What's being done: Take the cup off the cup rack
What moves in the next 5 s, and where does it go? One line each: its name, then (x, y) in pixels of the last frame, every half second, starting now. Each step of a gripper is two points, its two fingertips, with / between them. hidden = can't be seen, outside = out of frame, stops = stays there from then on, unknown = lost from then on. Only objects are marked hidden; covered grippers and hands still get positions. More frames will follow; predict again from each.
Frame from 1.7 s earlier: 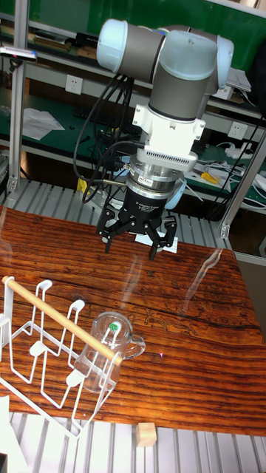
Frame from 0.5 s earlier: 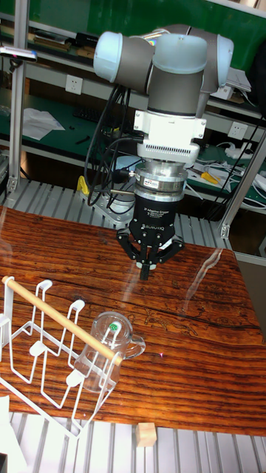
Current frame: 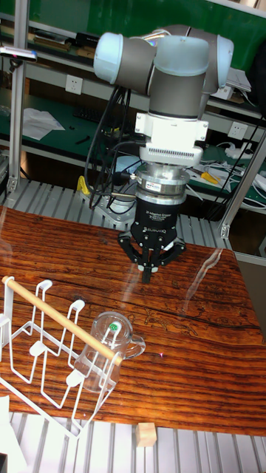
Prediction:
black two-finger gripper: (144, 283)/(148, 283) (146, 292)/(149, 292) (147, 301)/(150, 301) (150, 308)/(152, 307) (153, 310)/(155, 308) (149, 314)/(151, 312) (145, 319)/(146, 317) (145, 322)/(146, 320) (145, 326)/(146, 323) (144, 335)/(145, 324) (143, 341)/(146, 324)

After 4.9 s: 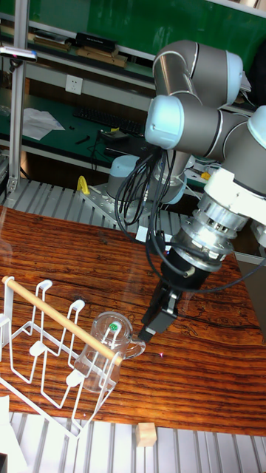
clear glass mug: (106, 351) (106, 351) (106, 351) (106, 351) (106, 351) (105, 350) (104, 347) (104, 341) (104, 334) (103, 325) (101, 316)
white wire cup rack with wooden handle: (53, 354) (53, 354) (53, 354) (53, 354) (53, 354) (54, 354) (54, 353) (54, 353) (54, 354) (52, 352) (50, 349)
black two-finger gripper: (143, 340)/(145, 324) (145, 344)/(147, 326) (146, 348)/(147, 329) (142, 352)/(144, 332) (139, 357)/(140, 336) (138, 358)/(138, 342) (137, 359)/(136, 348) (136, 353)/(136, 343) (137, 346)/(136, 335) (135, 338)/(135, 327) (133, 330)/(133, 320)

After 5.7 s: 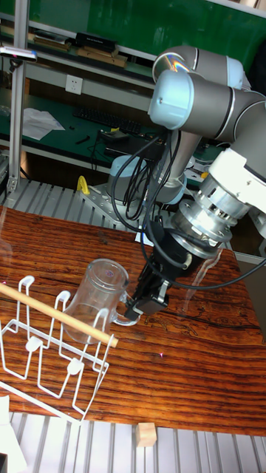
clear glass mug: (99, 302) (102, 301) (103, 300) (103, 301) (104, 301) (107, 301) (110, 302) (110, 298) (107, 288) (104, 279) (135, 271)
black two-finger gripper: (130, 319)/(130, 310) (131, 318)/(132, 309) (132, 318)/(133, 309) (132, 318)/(134, 310) (133, 319)/(134, 310) (136, 319)/(137, 310) (139, 319)/(140, 311) (139, 315)/(140, 307) (136, 306)/(138, 298) (133, 296)/(135, 288) (160, 287)/(163, 280)

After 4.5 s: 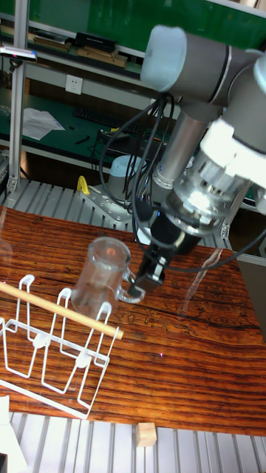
clear glass mug: (104, 279) (135, 271) (167, 262) (198, 254) (204, 271) (210, 288) (214, 302) (208, 305) (203, 308) (198, 310) (195, 312)
black two-finger gripper: (133, 296)/(135, 288) (160, 287)/(163, 280) (186, 277)/(192, 271) (213, 268)/(220, 262) (220, 285)/(227, 279) (227, 301)/(234, 295) (231, 315)/(238, 309) (225, 318)/(232, 311) (219, 321)/(227, 314) (214, 323)/(222, 316) (210, 325)/(218, 318)

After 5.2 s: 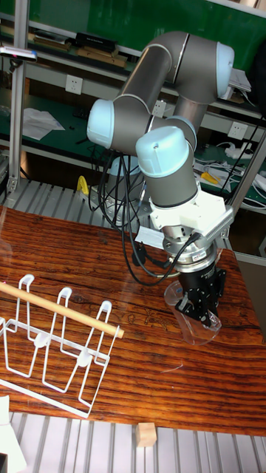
clear glass mug: (192, 313) (193, 314) (194, 314) (194, 314) (192, 314) (190, 314) (188, 317) (164, 319) (154, 328) (148, 339) (144, 348)
black two-finger gripper: (207, 326)/(215, 319) (209, 326)/(216, 319) (210, 326)/(218, 318) (211, 325)/(219, 318) (209, 325)/(217, 318) (206, 326)/(214, 318) (205, 328)/(212, 320) (202, 330)/(211, 319) (185, 328)/(194, 318) (164, 326)/(174, 317) (150, 326)/(160, 318)

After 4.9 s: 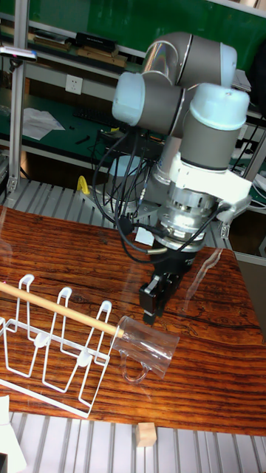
clear glass mug: (144, 348) (144, 348) (144, 348) (144, 348) (144, 348) (144, 348) (144, 347) (143, 346) (142, 344) (139, 343) (136, 341)
black two-finger gripper: (148, 324)/(158, 316) (159, 336)/(169, 329) (171, 348)/(181, 342) (183, 361)/(193, 355) (189, 361)/(199, 356) (196, 362)/(204, 358) (194, 360)/(202, 356) (187, 356)/(194, 352) (180, 352)/(186, 348) (174, 347)/(180, 344) (169, 342)/(174, 338)

